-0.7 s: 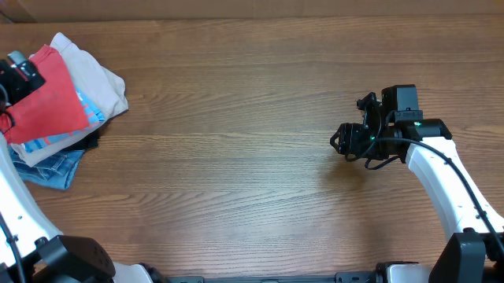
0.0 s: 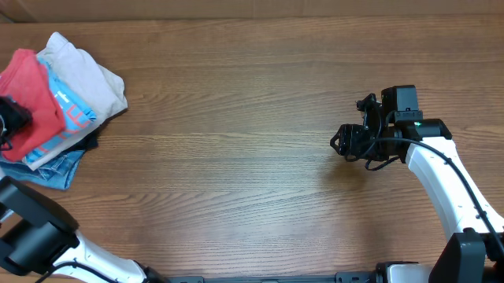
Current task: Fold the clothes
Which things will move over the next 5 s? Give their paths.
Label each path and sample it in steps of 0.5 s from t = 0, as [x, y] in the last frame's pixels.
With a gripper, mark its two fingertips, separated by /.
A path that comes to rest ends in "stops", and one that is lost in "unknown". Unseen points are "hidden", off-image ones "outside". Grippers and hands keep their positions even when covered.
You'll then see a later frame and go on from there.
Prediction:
robot's left gripper: [12, 131]/[29, 114] [17, 133]/[41, 106] [17, 82]/[58, 62] [132, 84]/[174, 83] [121, 130]/[167, 130] [104, 160]/[153, 154] stops
robot's right gripper: [332, 144]/[353, 147] [332, 144]/[353, 147] [339, 112]/[366, 114] [341, 104]/[378, 103] [354, 125]/[394, 126] [366, 137]/[408, 143] [357, 140]/[396, 147] [366, 146]/[408, 150] [364, 157]/[405, 154] [359, 160]/[400, 157] [359, 160]/[400, 157]

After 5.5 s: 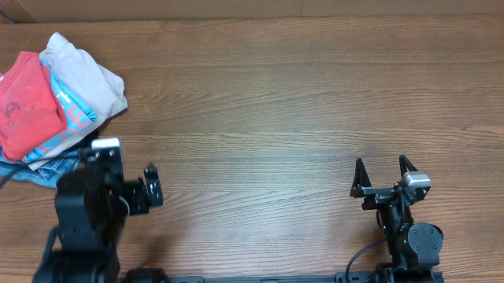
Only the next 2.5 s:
robot's left gripper: [102, 172]/[151, 166] [128, 189]/[171, 186] [130, 167]/[172, 165] stops

